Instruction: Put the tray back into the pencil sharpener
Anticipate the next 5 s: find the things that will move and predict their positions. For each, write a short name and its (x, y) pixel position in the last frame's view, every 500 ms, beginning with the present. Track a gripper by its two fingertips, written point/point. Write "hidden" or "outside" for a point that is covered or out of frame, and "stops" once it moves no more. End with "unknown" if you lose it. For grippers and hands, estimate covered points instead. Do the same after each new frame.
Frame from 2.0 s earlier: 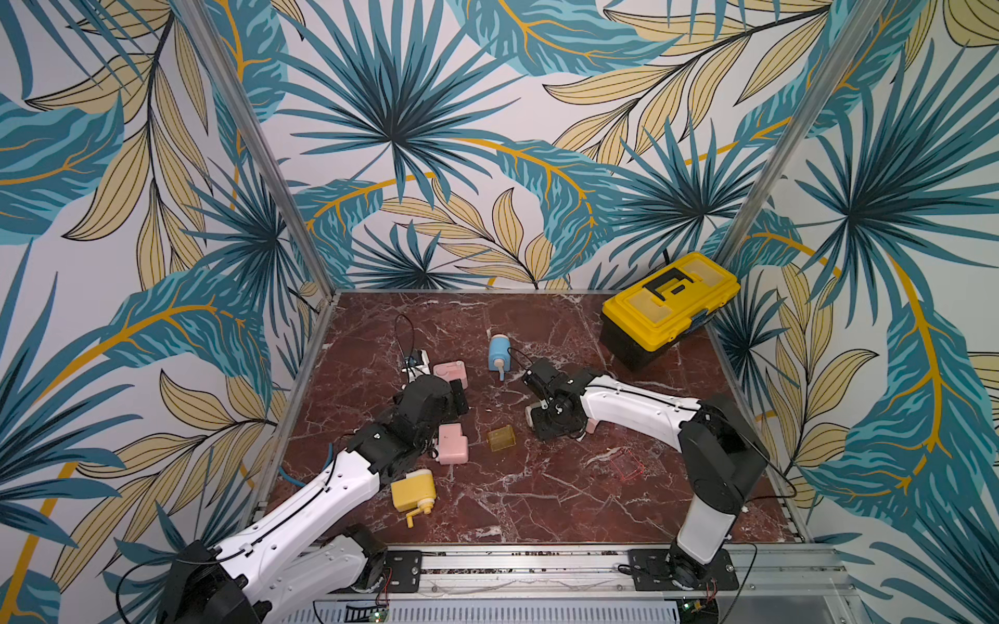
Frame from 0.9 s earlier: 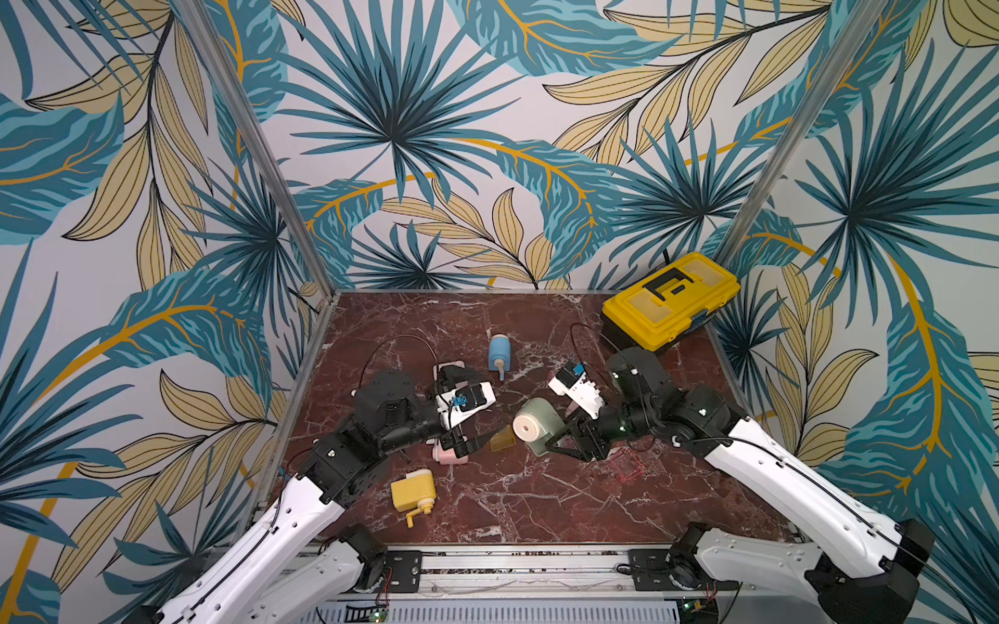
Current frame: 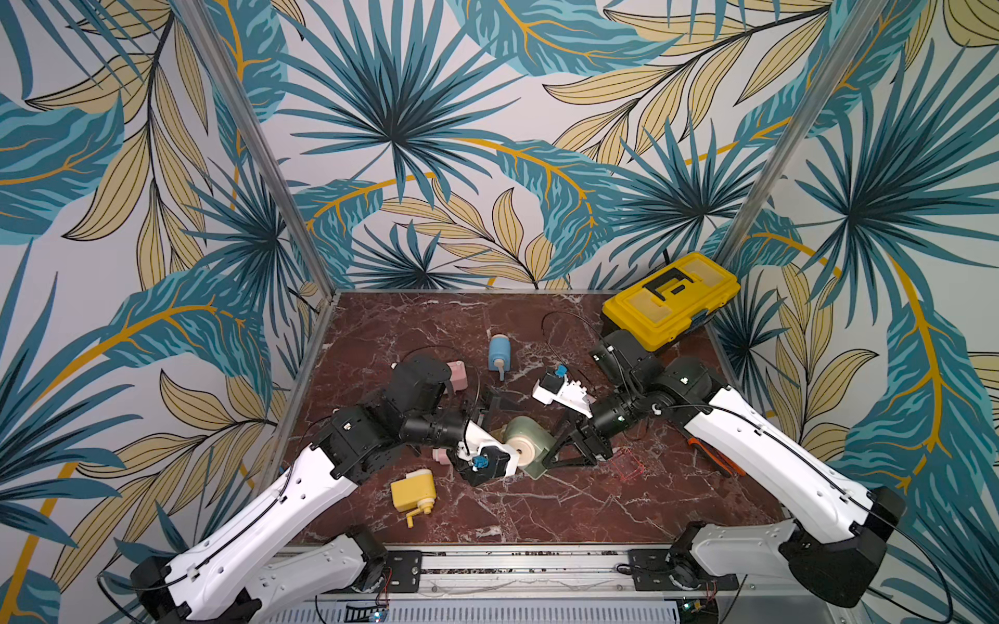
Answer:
green pencil sharpener: (526, 448) (526, 465) (528, 471) (524, 480) (521, 477) (511, 484) stops
robot's left gripper: (528, 411)/(511, 467) (538, 441)/(518, 478) (539, 449)/(522, 477) (528, 463)/(513, 494) (516, 462)/(521, 492) (502, 475)/(514, 502) (504, 472)/(513, 500) (493, 472)/(500, 498) (491, 465)/(499, 499) (498, 452)/(509, 495) (451, 370)/(497, 386)
robot's right gripper: (544, 464)/(545, 448) (546, 476)/(543, 460) (547, 481)/(544, 464) (556, 484)/(554, 447) (582, 432)/(609, 420) (591, 419)/(621, 412) (601, 422)/(630, 417) stops

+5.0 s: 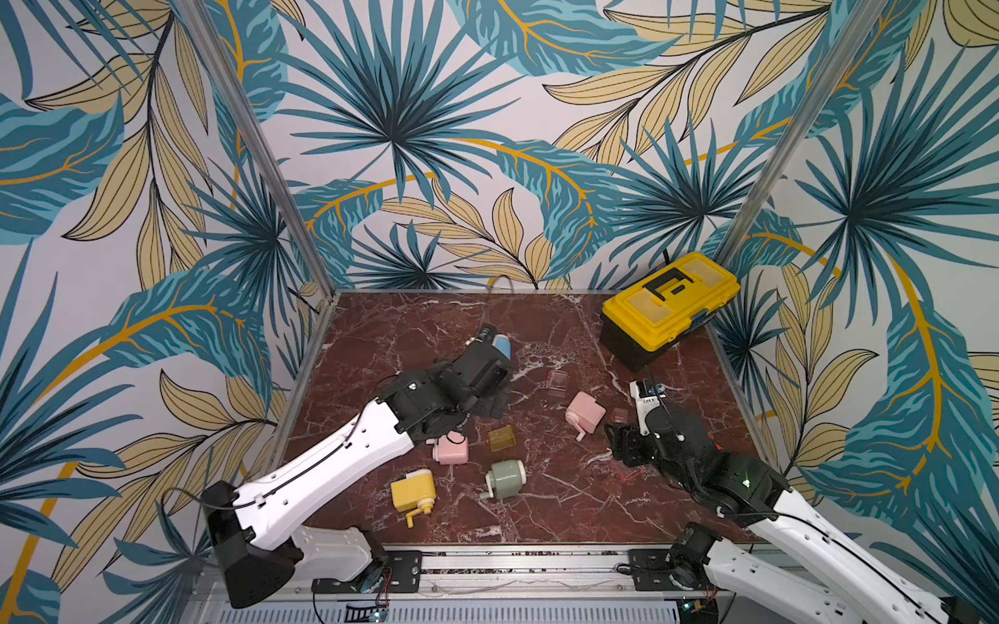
clear grey tray: hidden (432, 423) (432, 423) (431, 423) (429, 423) (428, 423) (438, 417) (465, 407) (545, 402) (562, 456) (563, 465)
robot's left gripper: (452, 370)/(497, 386) (396, 430)/(435, 405) (407, 428)/(435, 408) (416, 433)/(438, 417) (419, 432)/(430, 422) (423, 430)/(426, 427) (421, 422)/(422, 421) (469, 405)/(470, 404) (546, 399)/(548, 400) (573, 444)/(573, 445) (570, 458)/(567, 465)
robot's right gripper: (606, 426)/(636, 421) (598, 422)/(627, 418) (598, 422)/(627, 418) (598, 422)/(626, 418) (594, 425)/(622, 420) (592, 427)/(619, 422) (591, 427)/(619, 421) (592, 421)/(619, 419) (635, 435)/(663, 440) (658, 446)/(688, 451) (656, 445)/(686, 450)

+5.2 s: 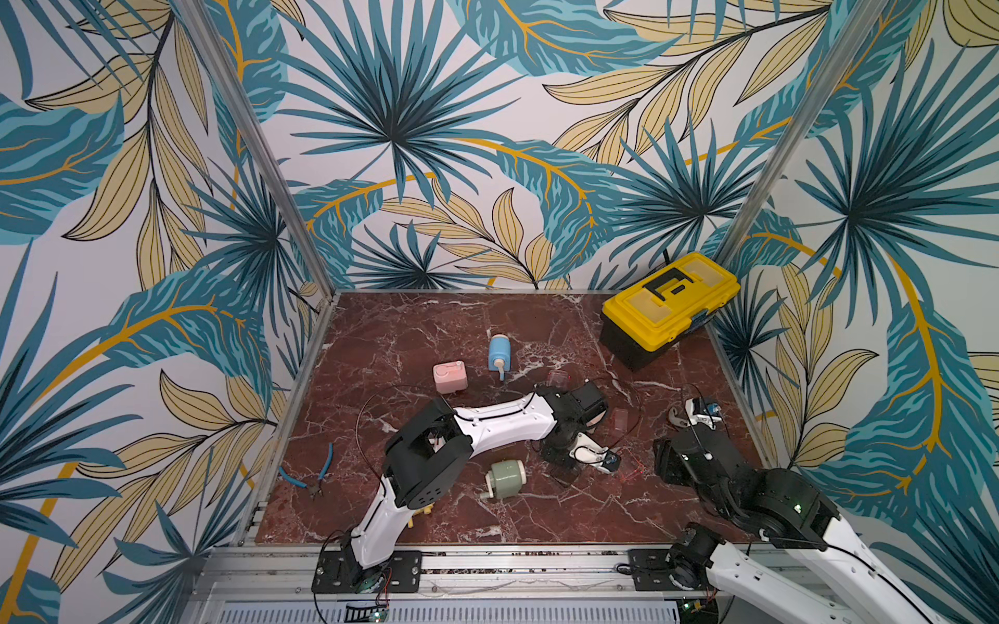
clear grey tray: (564, 470) (564, 471) (564, 473) (563, 472) (561, 471) (559, 470) (554, 470) (540, 471) hidden hidden hidden
robot's left gripper: (574, 450)/(567, 466) (576, 436)/(573, 459) (512, 422)/(526, 442) (453, 415)/(486, 424) (467, 420)/(498, 435) (497, 443)/(518, 478) (492, 448)/(510, 483) (495, 458)/(509, 492) stops
robot's right gripper: (655, 443)/(685, 447) (630, 437)/(660, 437) (571, 454)/(596, 447) (565, 467)/(584, 458) (566, 467)/(576, 463) (565, 468)/(568, 467) (555, 473)/(559, 473) (542, 472)/(546, 471) (534, 472)/(538, 472) (523, 473)/(530, 472) (545, 468)/(551, 468)

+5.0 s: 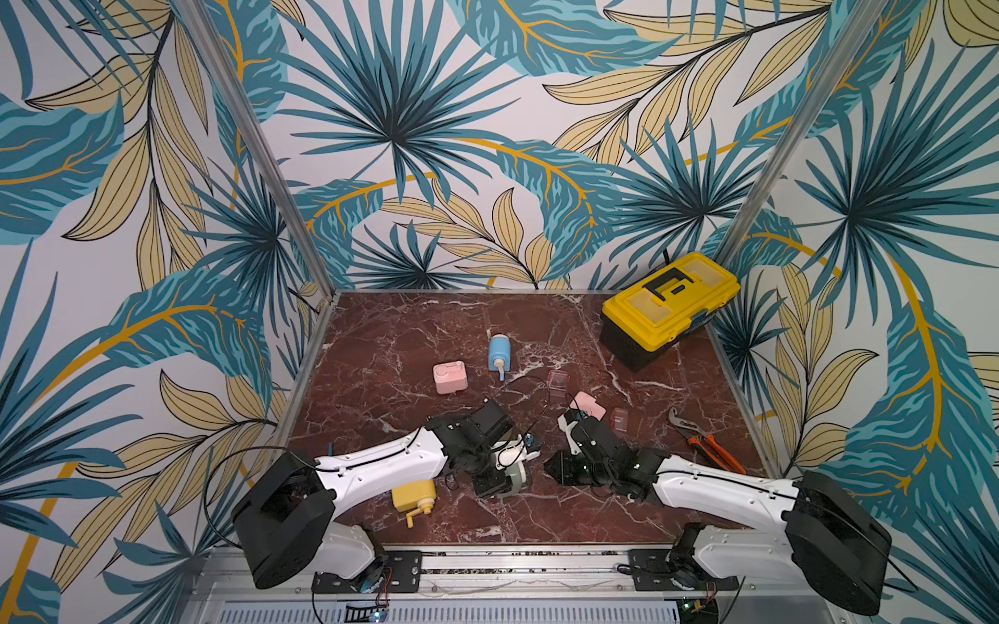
green pencil sharpener: (509, 476) (509, 476) (510, 475) (488, 438) (451, 378) hidden (478, 345) (475, 351) stops
robot's left gripper: (500, 464)/(508, 489) (504, 464)/(511, 490) (503, 465)/(510, 490) (497, 436)/(512, 459) (436, 378)/(463, 383) (442, 343)/(468, 345) (458, 326)/(482, 325) (459, 347)/(481, 346) (462, 357)/(484, 356) (460, 353)/(488, 352) (459, 335)/(488, 334)
robot's right gripper: (545, 468)/(550, 468) (525, 476)/(530, 476) (528, 474)/(532, 474) (580, 455)/(587, 455) (574, 444)/(582, 444) stops

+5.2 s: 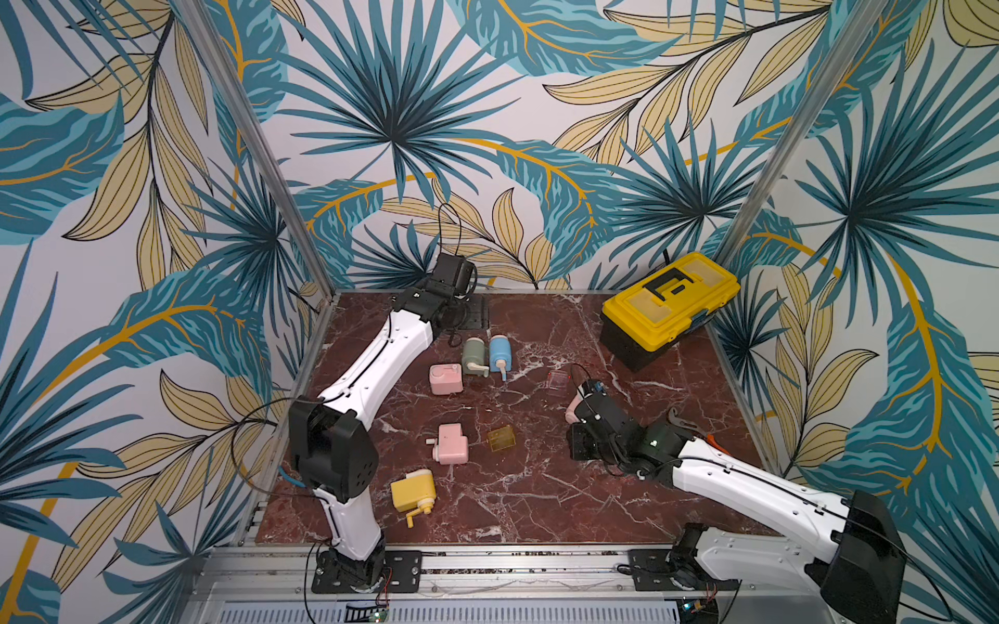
clear amber tray: (501, 438) (501, 438) (501, 438) hidden hidden hidden hidden hidden (532, 488) stops
robot's left gripper: (454, 314)/(485, 313) (428, 366)/(461, 365) (401, 411)/(435, 404) (393, 415)/(425, 401) (386, 425)/(414, 404) (380, 425)/(405, 399) (379, 425)/(404, 399) (377, 424)/(403, 399) (377, 424)/(405, 400) (384, 426)/(412, 402) (393, 430)/(422, 408)
robot's right gripper: (567, 435)/(577, 434) (545, 422)/(558, 419) (517, 433)/(534, 420) (505, 437)/(506, 411) (501, 448)/(496, 427) (497, 440)/(494, 425) (492, 430)/(491, 424) (501, 436)/(500, 428) (529, 492)/(528, 484) (525, 485)/(524, 478) (528, 485)/(527, 470)

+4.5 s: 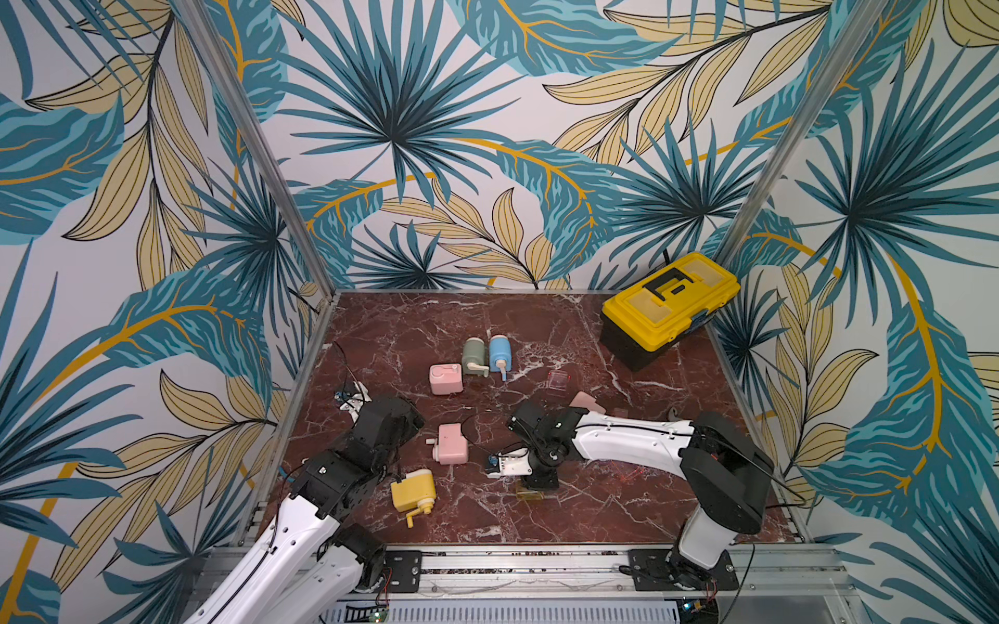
yellow pencil sharpener: (412, 495) (412, 495) (412, 495) (412, 495) (412, 495) (412, 495) (412, 495) (412, 495) (418, 490) (442, 470) (479, 435)
robot's left gripper: (384, 426)/(412, 402) (393, 430)/(422, 408) (392, 452)/(429, 426) (396, 495)/(439, 473) (379, 509)/(424, 487) (391, 499)/(435, 481) (391, 503)/(435, 487) (394, 506)/(436, 489) (398, 503)/(437, 488) (423, 471)/(458, 462) (469, 431)/(502, 444)
robot's right gripper: (525, 485)/(524, 478) (528, 485)/(527, 470) (519, 460)/(523, 439) (532, 451)/(543, 433) (531, 452)/(543, 433) (534, 457)/(546, 438) (534, 455)/(546, 435) (533, 455)/(545, 436) (533, 454)/(546, 436) (547, 423)/(564, 415) (505, 407)/(530, 407)

